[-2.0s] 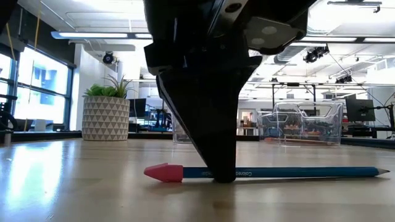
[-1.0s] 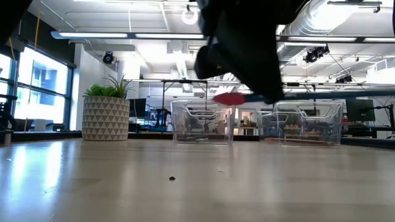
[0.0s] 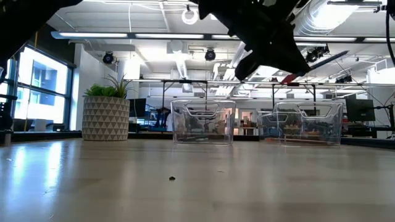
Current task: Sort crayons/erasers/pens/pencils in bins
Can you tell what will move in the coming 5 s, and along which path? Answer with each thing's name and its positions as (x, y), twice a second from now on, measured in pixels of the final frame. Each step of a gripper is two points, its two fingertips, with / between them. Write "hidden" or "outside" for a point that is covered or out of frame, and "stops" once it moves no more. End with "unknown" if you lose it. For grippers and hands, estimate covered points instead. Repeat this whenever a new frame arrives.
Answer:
blue pencil with pink eraser cap: (315, 67) (307, 53) (293, 48) (291, 38) (295, 29) (299, 29) (302, 35) (306, 43) (308, 58) (304, 75) (301, 95)
robot's left gripper: (304, 78)/(304, 78) (300, 63)/(300, 63) (285, 56)/(285, 56) (283, 46)/(283, 46) (288, 38)/(288, 38) (289, 36)/(289, 36) (288, 40)/(289, 38) (278, 52)/(280, 46) (244, 58)/(246, 57) (222, 74)/(223, 73) (209, 81)/(209, 81)
robot's right gripper: outside outside outside (306, 3)/(319, 14) (299, 9)/(311, 18) (300, 18)/(307, 22) (302, 20)/(303, 20) (304, 23)/(305, 23) (303, 36)/(304, 36) (288, 57)/(289, 57) (282, 87)/(282, 87)

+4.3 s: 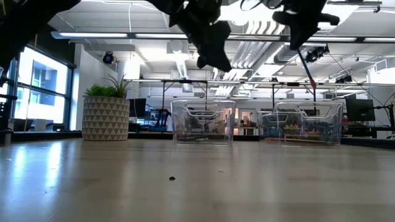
blue pencil with pink eraser cap: (305, 67) (303, 87) (300, 108) (297, 124) (290, 131) (286, 136) stops
robot's left gripper: (229, 70)/(230, 68) (212, 80)/(212, 79) (205, 82)/(205, 81) (199, 80)/(199, 80) (194, 80)/(194, 80) (194, 76)/(194, 76) (177, 60)/(178, 59) (145, 44)/(145, 44) (124, 42)/(124, 41) (116, 38)/(116, 37) (111, 37)/(110, 36)
robot's right gripper: (294, 48)/(295, 48) (284, 75)/(285, 75) (280, 101)/(281, 100) (281, 114)/(281, 114) (279, 117)/(283, 117) (276, 101)/(281, 101) (272, 83)/(277, 83) (268, 80)/(273, 80) (261, 77)/(266, 78) (258, 75)/(263, 76) (259, 65)/(263, 67)

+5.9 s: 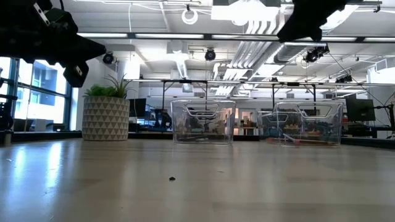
robot's right gripper: (277, 36)/(279, 40) (296, 40)/(296, 40) (312, 47)/(312, 47) (316, 64)/(316, 64) (316, 64)/(316, 64) (310, 69)/(310, 69) stops

